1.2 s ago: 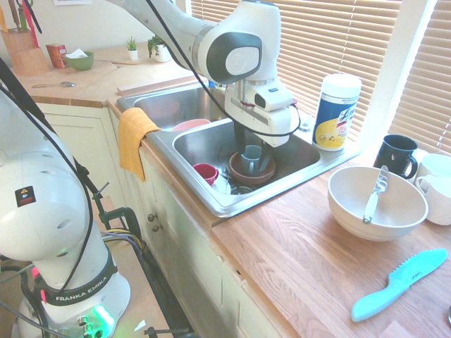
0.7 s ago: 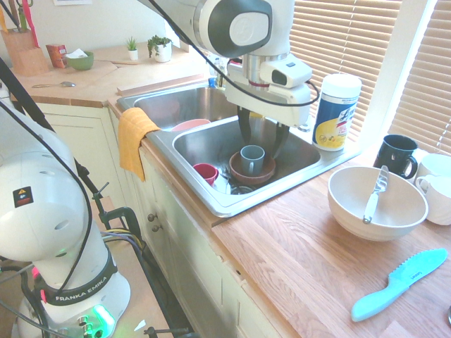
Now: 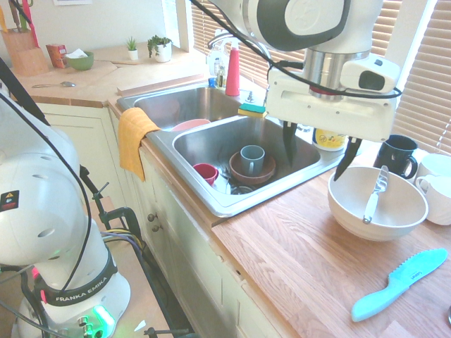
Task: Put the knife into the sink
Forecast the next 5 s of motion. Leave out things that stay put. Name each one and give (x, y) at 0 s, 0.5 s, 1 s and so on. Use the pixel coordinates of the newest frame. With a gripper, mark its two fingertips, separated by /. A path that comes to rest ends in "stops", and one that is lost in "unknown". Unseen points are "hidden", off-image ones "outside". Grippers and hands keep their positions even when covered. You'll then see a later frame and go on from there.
silver table knife with white handle: (376, 194) (376, 194) (376, 194) (376, 194) (376, 195) (377, 195) (378, 197) (373, 148) (311, 116) (277, 124) (259, 144)
robot gripper: (291, 165)/(334, 180) (329, 184)/(373, 200) (344, 193)/(388, 210) (351, 197)/(388, 212) (358, 201)/(383, 211) (365, 204)/(379, 210) (368, 208)/(378, 212) (360, 159)/(369, 162) (299, 123)/(305, 126) (267, 130)/(271, 133) (249, 149)/(252, 152)

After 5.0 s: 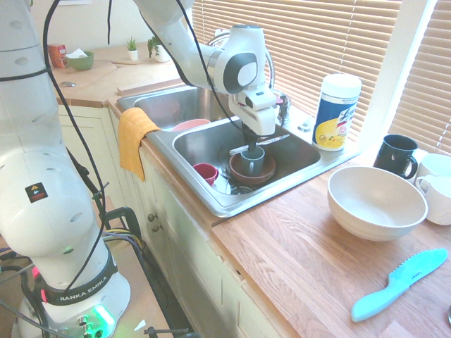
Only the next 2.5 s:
silver table knife with white handle: (259, 144) (263, 167) (260, 178) (257, 184) (256, 188) hidden
robot gripper: (249, 149)/(252, 152) (253, 172)/(256, 175) (252, 183)/(254, 186) (249, 188)/(252, 192) (246, 188)/(253, 195) (243, 179)/(256, 193)

